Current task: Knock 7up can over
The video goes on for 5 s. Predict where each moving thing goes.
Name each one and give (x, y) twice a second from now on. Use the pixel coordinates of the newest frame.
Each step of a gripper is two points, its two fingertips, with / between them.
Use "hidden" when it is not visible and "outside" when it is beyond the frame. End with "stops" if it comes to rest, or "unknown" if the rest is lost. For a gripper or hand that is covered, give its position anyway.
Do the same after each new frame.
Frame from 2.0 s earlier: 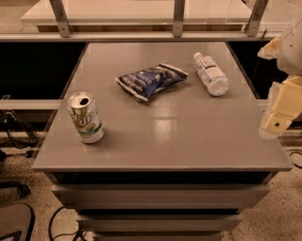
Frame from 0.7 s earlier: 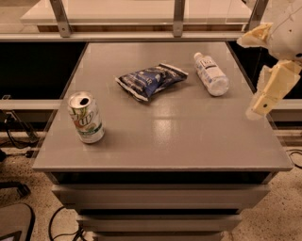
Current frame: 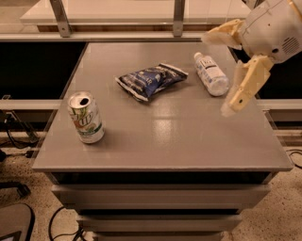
robot gripper: (226, 113)/(203, 38) (197, 117)/(173, 47) (184, 119)/(162, 53) (179, 122)/(160, 58) (174, 123)/(157, 63) (168, 128)/(155, 71) (160, 130)/(150, 75) (150, 131)/(139, 75) (139, 132)/(126, 77) (128, 135)/(114, 78) (117, 136)/(103, 82)

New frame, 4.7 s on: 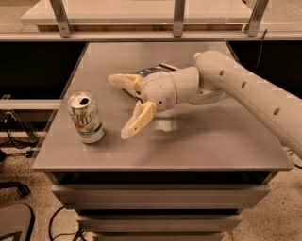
7up can: (86, 117) (86, 117) (86, 117) (86, 117) (85, 117) (87, 116) (100, 114) (115, 110) (129, 105) (140, 97) (146, 91)
robot gripper: (124, 136)/(109, 79) (113, 136)/(100, 83) (102, 137)/(91, 87) (90, 133)/(85, 93) (84, 127)/(85, 98) (85, 125)/(88, 98) (98, 122)/(100, 96) (114, 119)/(114, 93) (128, 113)/(127, 89) (140, 105)/(137, 83) (146, 100)/(142, 79)

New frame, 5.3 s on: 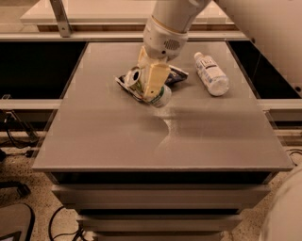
7up can: (148, 88) (144, 89) (139, 92) (131, 98) (123, 104) (115, 111) (109, 117) (107, 121) (103, 126) stops
robot gripper: (148, 99)/(143, 78) (145, 100)/(140, 78) (140, 104)/(135, 81) (132, 110)/(127, 87) (124, 117)/(119, 94) (117, 123)/(111, 100) (111, 129)/(105, 106) (107, 135)/(102, 111) (104, 140)/(98, 116) (103, 142)/(98, 117) (102, 142)/(98, 118)

